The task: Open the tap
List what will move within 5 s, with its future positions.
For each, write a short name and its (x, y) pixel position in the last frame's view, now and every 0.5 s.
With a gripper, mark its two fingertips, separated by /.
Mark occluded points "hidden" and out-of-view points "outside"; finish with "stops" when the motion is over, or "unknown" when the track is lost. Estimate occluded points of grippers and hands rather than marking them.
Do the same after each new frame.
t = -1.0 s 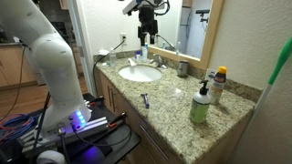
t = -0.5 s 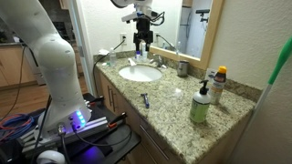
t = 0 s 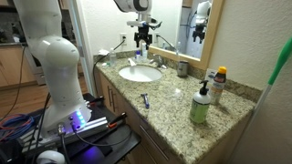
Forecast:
gripper: (147, 49)/(138, 47) (151, 57)/(143, 55) (159, 57)/(153, 54) (159, 56)/(153, 53) (158, 56)/(153, 52) (156, 57)/(151, 54) (155, 57)/(153, 56) (156, 56)/(154, 55) (159, 54)/(157, 54) (159, 54)/(157, 54) (160, 53)/(159, 53)

